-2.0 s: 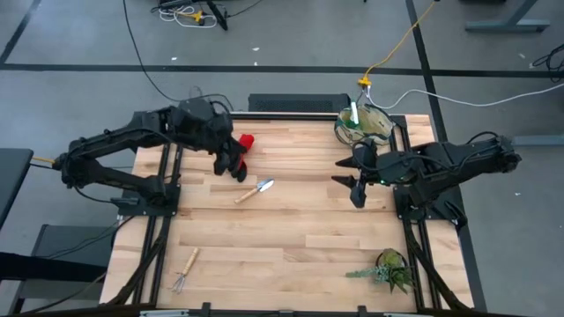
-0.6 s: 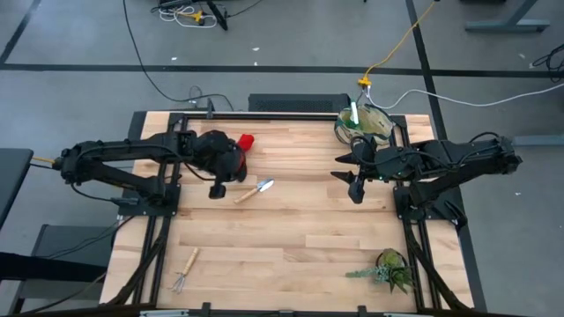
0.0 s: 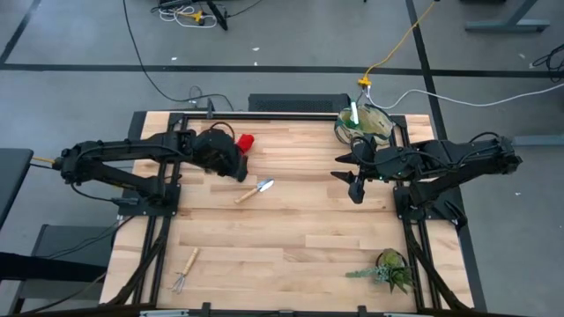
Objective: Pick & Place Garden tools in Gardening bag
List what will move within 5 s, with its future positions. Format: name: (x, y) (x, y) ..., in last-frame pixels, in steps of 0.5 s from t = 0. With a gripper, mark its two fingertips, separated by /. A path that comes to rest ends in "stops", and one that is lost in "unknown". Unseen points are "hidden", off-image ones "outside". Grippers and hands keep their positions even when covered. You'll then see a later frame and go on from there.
robot's left gripper: (246, 173)/(247, 173) (242, 176)/(242, 176) (242, 182)/(243, 181) (250, 193)/(250, 192) (254, 192)/(259, 189) (255, 197)/(258, 201) (257, 200)/(258, 205) (271, 195)/(271, 200) (282, 182)/(281, 188) (283, 177)/(282, 184) (283, 177)/(282, 184)
robot's right gripper: (332, 173)/(336, 161) (332, 173)/(336, 160) (331, 164)/(337, 151) (329, 157)/(336, 145) (330, 156)/(336, 144) (329, 156)/(335, 144) (327, 154)/(334, 142) (323, 147)/(329, 135) stops

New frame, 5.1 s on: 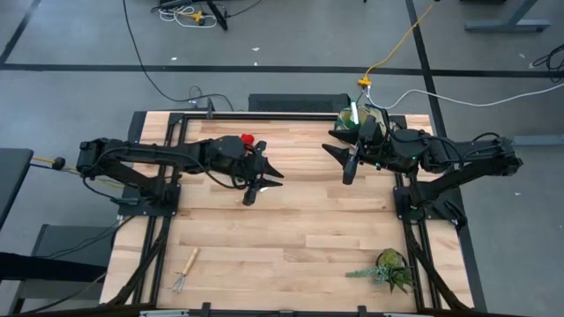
robot's left gripper: (283, 177)/(282, 184) (283, 175)/(282, 182) (284, 174)/(283, 181) (292, 164)/(291, 172) (292, 164)/(291, 172) (292, 164)/(291, 172) (292, 164)/(291, 172) (292, 164)/(291, 172) (290, 167)/(289, 174) (282, 163)/(284, 167) (262, 175)/(266, 176)

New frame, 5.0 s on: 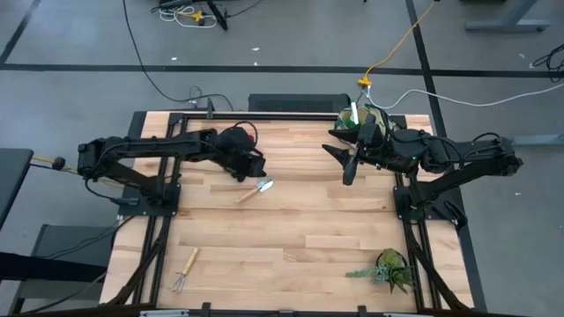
robot's left gripper: (262, 175)/(266, 176) (254, 171)/(259, 171) (255, 176)/(259, 176) (255, 179)/(260, 180) (245, 183)/(250, 185) (242, 196)/(247, 199) (242, 199)/(245, 203) (241, 194)/(246, 203) (239, 197)/(243, 206) stops

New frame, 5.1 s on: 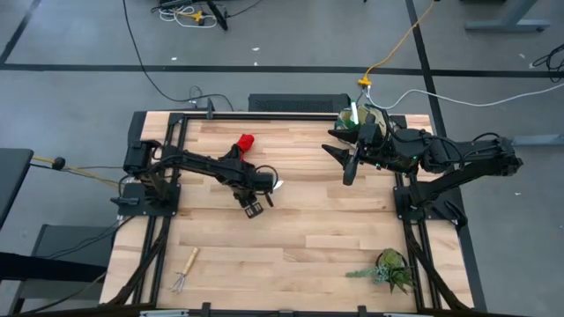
small trowel with wooden handle: (264, 189) (274, 168) (285, 146) (275, 140) (263, 138) (266, 133) (282, 123) (287, 115) stops
robot's left gripper: (245, 198)/(247, 201) (263, 177)/(266, 180) (272, 159)/(275, 162) (257, 153)/(260, 157) (243, 154)/(246, 157) (248, 152)/(251, 155) (276, 144)/(277, 146) (280, 141)/(281, 142) stops
robot's right gripper: (323, 146)/(329, 133) (323, 146)/(329, 133) (323, 146)/(329, 133) (323, 145)/(329, 132) (322, 146)/(328, 133) (322, 146)/(328, 133) (325, 139)/(332, 125) (329, 132)/(338, 118) (333, 121)/(347, 104) (329, 130)/(338, 110) (314, 141)/(311, 128)

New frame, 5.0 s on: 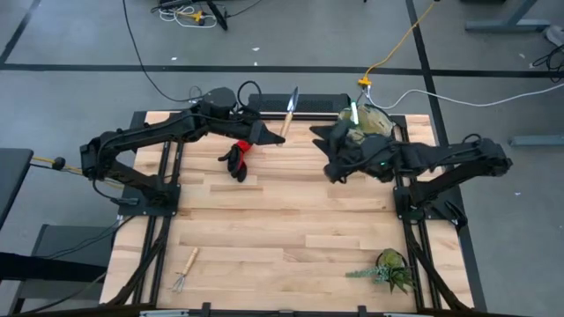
small trowel with wooden handle: (289, 115) (291, 120) (293, 124) (301, 129) (305, 130) (304, 127) stops
robot's left gripper: (283, 141)/(284, 141) (283, 145)/(284, 145) (285, 150)/(285, 149) (295, 147)/(296, 146) (298, 155)/(298, 154) (299, 150)/(299, 149) (299, 150)/(299, 149) (299, 150)/(299, 149) (299, 148)/(300, 147) stops
robot's right gripper: (314, 141)/(311, 128) (302, 139)/(299, 128) (301, 136)/(297, 126) (300, 138)/(296, 128) stops

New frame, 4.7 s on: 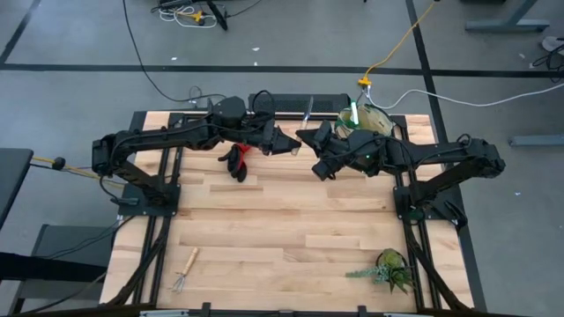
small trowel with wooden handle: (303, 125) (307, 122) (312, 120) (318, 115) (333, 114) (341, 129) (342, 122) (344, 116) (349, 111) (360, 105) (373, 99)
robot's left gripper: (299, 148)/(301, 145) (295, 144)/(296, 140) (296, 130)/(297, 130) (290, 125)/(291, 127) (269, 115)/(270, 118) (265, 111)/(266, 115) stops
robot's right gripper: (299, 136)/(298, 133) (302, 131)/(301, 128) (306, 125)/(306, 122) (312, 120)/(313, 115) (321, 117)/(323, 112) (325, 126)/(328, 120) (325, 128)/(327, 123) (333, 113)/(336, 108) (339, 109)/(341, 106) (349, 101)/(351, 98) (368, 93)/(371, 90)

